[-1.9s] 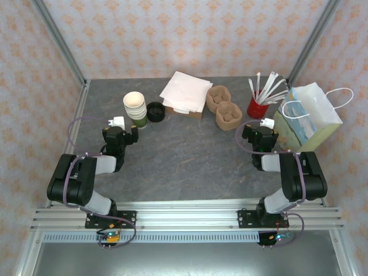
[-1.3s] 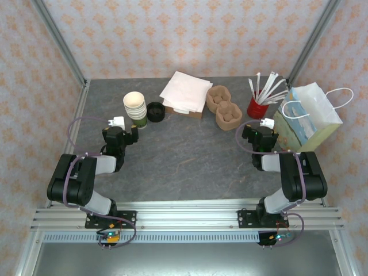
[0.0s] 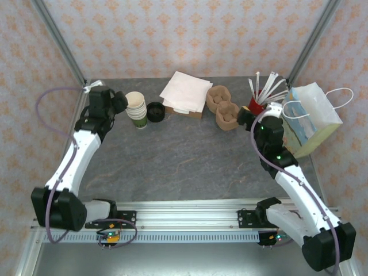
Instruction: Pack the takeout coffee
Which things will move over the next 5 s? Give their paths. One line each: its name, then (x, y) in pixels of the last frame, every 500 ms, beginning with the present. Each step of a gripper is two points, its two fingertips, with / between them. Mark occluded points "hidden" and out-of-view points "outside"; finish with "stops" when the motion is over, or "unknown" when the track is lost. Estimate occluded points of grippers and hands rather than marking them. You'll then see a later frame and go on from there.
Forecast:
green paper cup: (135, 105) (136, 105) (137, 105) (137, 105) (137, 103) (143, 105) (158, 112) (174, 130) (185, 151) stops
robot's left gripper: (105, 104)/(119, 97) (121, 104)/(128, 102) (125, 102)/(127, 102) (124, 101)/(127, 101) (125, 100)/(126, 100) (122, 96)/(122, 96) (121, 84)/(122, 84) (171, 139)/(172, 139) (176, 144)/(177, 144) (175, 146)/(180, 146) (160, 126)/(171, 126)
robot's right gripper: (246, 108)/(267, 114) (218, 113)/(239, 114) (215, 117)/(235, 117) (214, 118)/(234, 119) (214, 119)/(233, 119) (212, 121)/(232, 121) (213, 118)/(234, 118) (230, 112)/(252, 115) (228, 120)/(249, 122) (227, 121)/(248, 123) (221, 121)/(242, 122)

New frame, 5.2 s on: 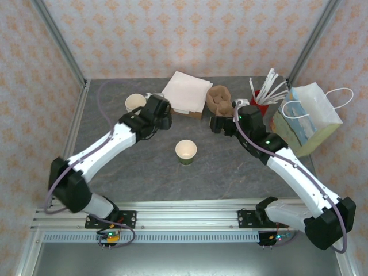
black cup lid: hidden (156, 112) (156, 112) (156, 112) (156, 112) (156, 112) (156, 105) (168, 108) (180, 119) (184, 120) (185, 121)
robot's left gripper: (156, 117)/(167, 118) (164, 109)/(173, 112) (159, 109)/(167, 112) (161, 111)/(167, 113) (162, 111)/(165, 113) (163, 111)/(164, 112) (164, 105)/(166, 105) (181, 110)/(183, 111) (185, 122)/(187, 124) (188, 124)/(190, 127) (188, 126)/(190, 128)
robot's right gripper: (215, 119)/(235, 119) (213, 121)/(234, 121) (215, 122)/(237, 122) (215, 122)/(237, 122) (215, 124)/(236, 124) (215, 124)/(236, 124) (215, 125)/(236, 125) (211, 102)/(226, 111) (195, 105)/(204, 115) (190, 109)/(195, 115) (191, 114)/(193, 117)

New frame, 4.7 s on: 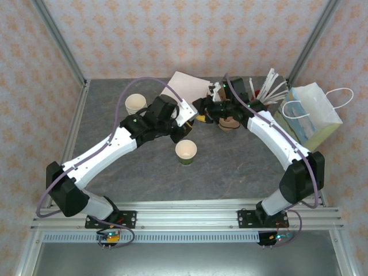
black cup lid: (185, 121) (185, 121) (187, 118) (190, 116) (190, 117) (188, 114) (185, 109) (185, 106) (187, 106) stops
robot's left gripper: (188, 125)/(190, 127) (188, 126)/(190, 128) (180, 123)/(189, 135) (182, 119)/(189, 135) (187, 120)/(190, 128) (188, 123)/(190, 127) (184, 112)/(187, 115) (187, 110)/(190, 112) (189, 110)/(191, 113) stops
robot's right gripper: (189, 111)/(193, 115) (192, 116)/(193, 117) (198, 112)/(199, 113) (199, 113)/(199, 115) (199, 114)/(199, 116) (200, 110)/(203, 119) (198, 110)/(205, 122) (195, 95)/(197, 111) (188, 98)/(191, 113) (188, 101)/(191, 114) (188, 102)/(191, 113)

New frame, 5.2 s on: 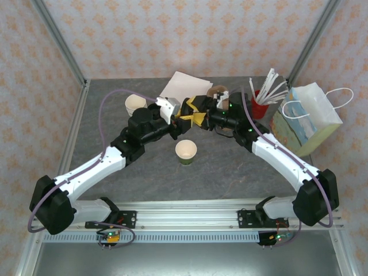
black cup lid: (187, 108) (193, 126) (195, 141) (189, 146) (187, 147) stops
robot's left gripper: (188, 112)/(193, 117) (174, 113)/(184, 120) (129, 117)/(144, 116) (122, 122)/(137, 120) stops
robot's right gripper: (188, 104)/(191, 115) (201, 118)/(212, 124) (188, 138)/(202, 136) (182, 144)/(195, 140) (181, 145)/(194, 141) (181, 147)/(194, 143) stops

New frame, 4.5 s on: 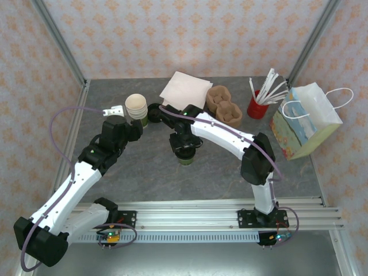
robot's left gripper: (121, 124)/(136, 122) (121, 125)/(136, 122) (121, 125)/(136, 122) (121, 126)/(137, 123) (122, 126)/(137, 123) (121, 124)/(137, 122) (123, 124)/(139, 122) (125, 126)/(140, 124) (137, 130)/(153, 130) stops
robot's right gripper: (179, 149)/(192, 145) (179, 149)/(192, 145) (180, 149)/(193, 145) (183, 150)/(195, 146) (183, 149)/(195, 145) (182, 149)/(197, 144) (182, 148)/(198, 143) (182, 149)/(198, 143) (193, 146)/(215, 145) (187, 149)/(206, 151) (191, 150)/(205, 152)

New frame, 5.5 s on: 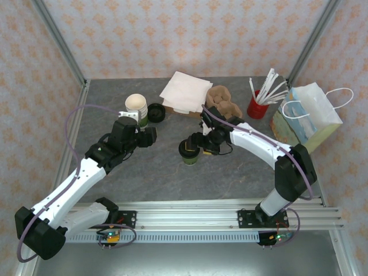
green paper cup: (190, 152) (190, 152) (189, 152) (183, 152) (171, 150) stops
black cup lid: (189, 149) (189, 149) (189, 150) (183, 150) (171, 147) stops
robot's left gripper: (136, 130)/(152, 130) (136, 130)/(152, 130) (135, 130)/(152, 130) (134, 130)/(150, 129) (123, 128)/(140, 126) (138, 124)/(154, 124) (157, 122)/(172, 125) (157, 121)/(173, 124) (161, 121)/(176, 125) stops
robot's right gripper: (189, 149)/(203, 152) (190, 146)/(206, 150) (185, 146)/(202, 152) (177, 148)/(193, 154) (162, 143)/(179, 148) (194, 119)/(214, 124) (225, 105)/(242, 108) (229, 102)/(245, 103) (295, 92)/(314, 99) (302, 106)/(318, 112) (294, 112)/(307, 116)

